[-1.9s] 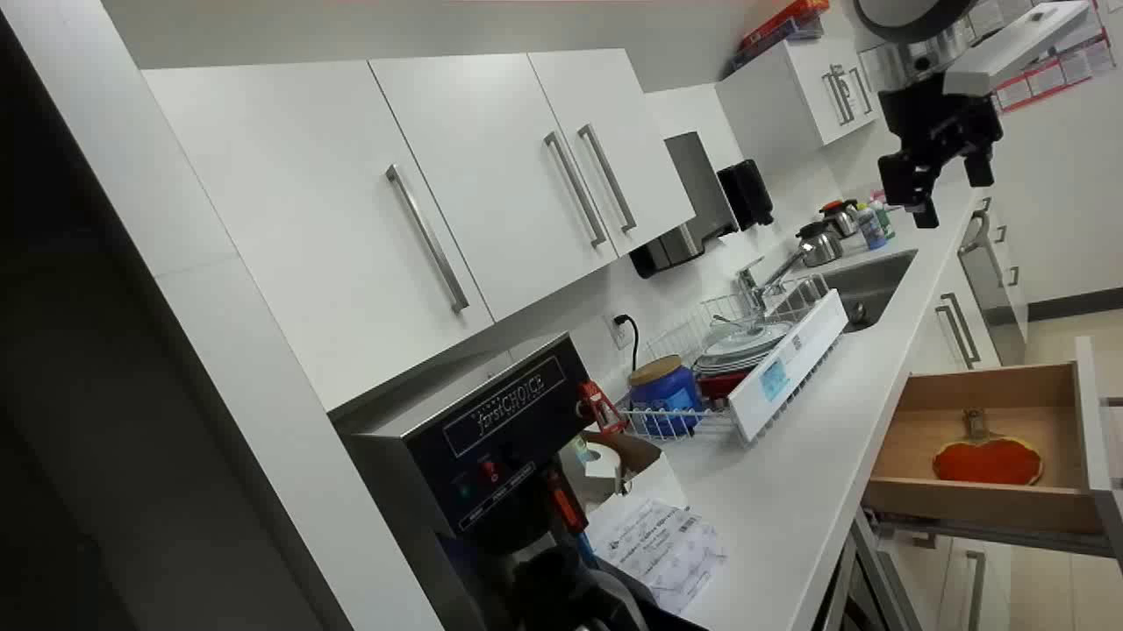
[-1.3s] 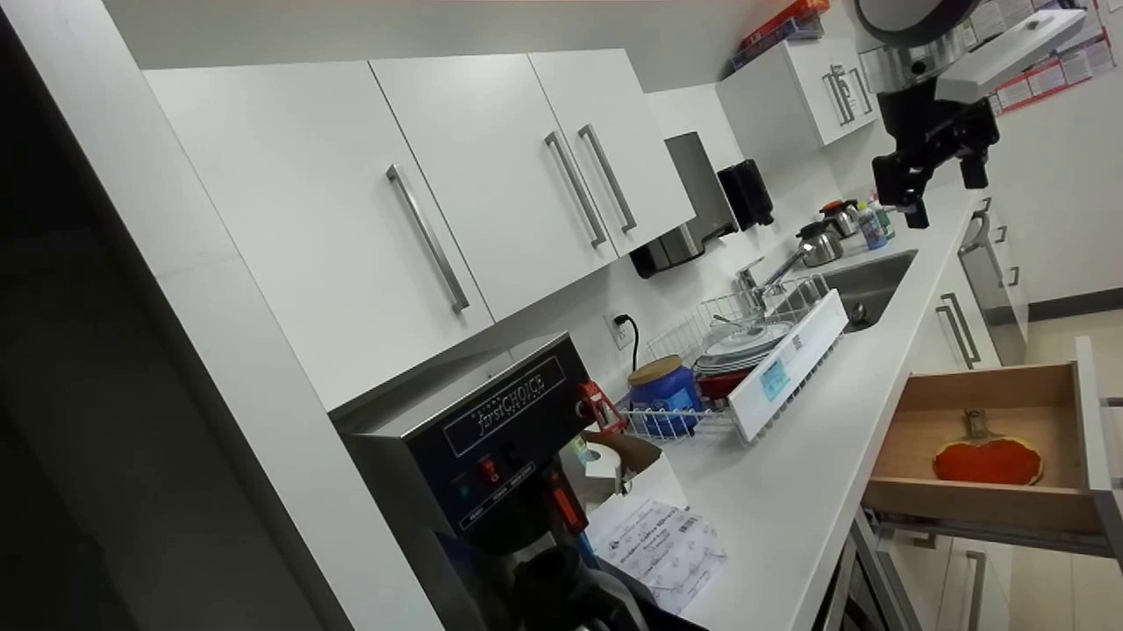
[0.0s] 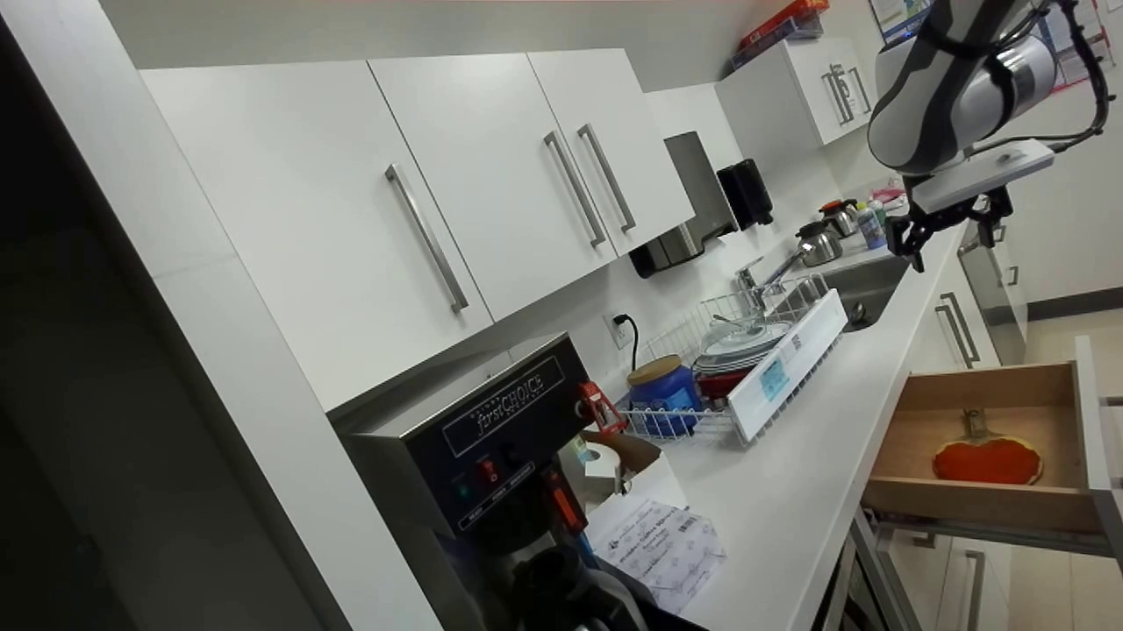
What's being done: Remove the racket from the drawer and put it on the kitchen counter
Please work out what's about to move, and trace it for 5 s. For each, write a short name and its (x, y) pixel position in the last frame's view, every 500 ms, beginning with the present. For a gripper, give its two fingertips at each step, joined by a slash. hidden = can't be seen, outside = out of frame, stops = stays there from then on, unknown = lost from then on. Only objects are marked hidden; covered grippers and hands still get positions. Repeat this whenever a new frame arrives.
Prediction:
gripper: (982, 246)/(920, 269) (984, 276)/(920, 294) (1001, 330)/(938, 340) (1018, 357)/(955, 365) (1012, 357)/(951, 365) (1002, 387)/(945, 393) (1022, 400)/(966, 408) (1024, 401)/(968, 408) (1014, 403)/(960, 410) (1006, 410)/(953, 419) (1014, 424)/(965, 432)

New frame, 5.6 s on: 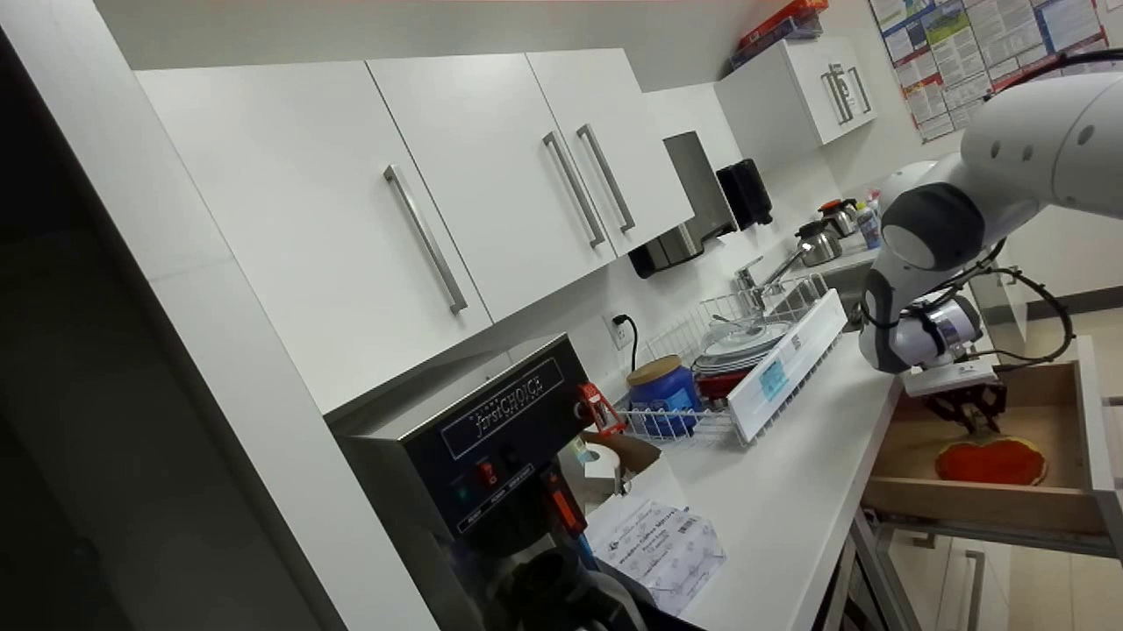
red ping pong paddle: (990, 461) (985, 451) (976, 431) (967, 431) (958, 429) (946, 418) (926, 400) (895, 393) (851, 397) (822, 406) (825, 426)
gripper: (995, 430)/(976, 433) (994, 415)/(974, 418) (979, 388)/(959, 391) (968, 387)/(949, 390) (959, 383)/(940, 386) (956, 379)/(935, 381) (946, 362)/(925, 364) (911, 350)/(891, 350) (862, 358)/(844, 356) (845, 377)/(827, 374) (850, 401)/(832, 399)

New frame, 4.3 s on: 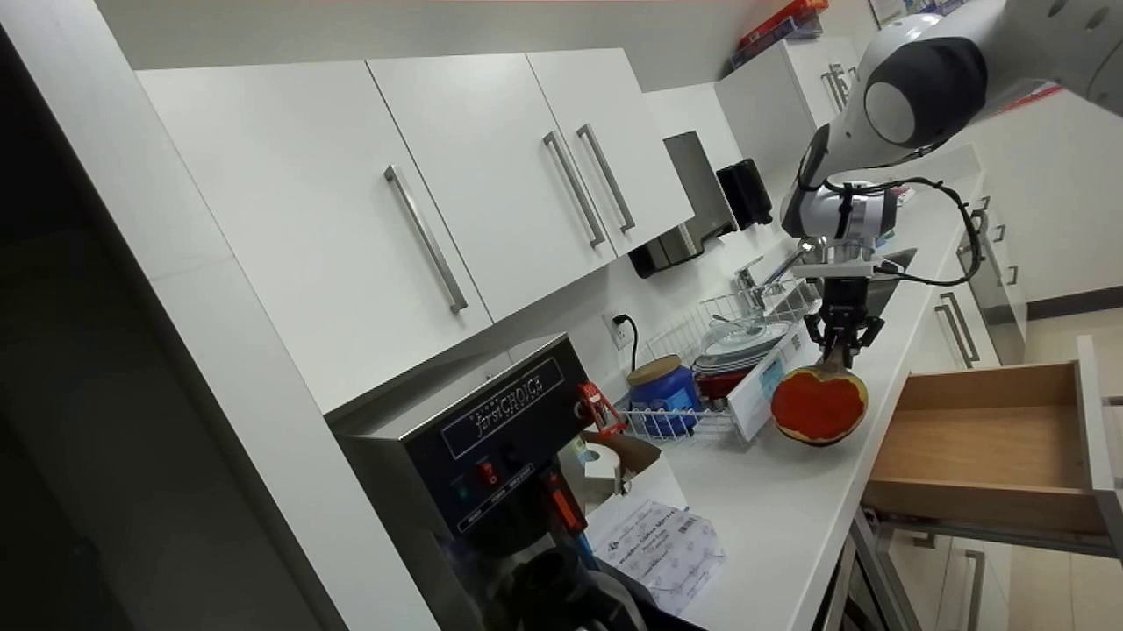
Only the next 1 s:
red ping pong paddle: (821, 400) (824, 419) (827, 439)
gripper: (847, 370)/(829, 368) (847, 393)/(829, 391) (854, 410)/(836, 408)

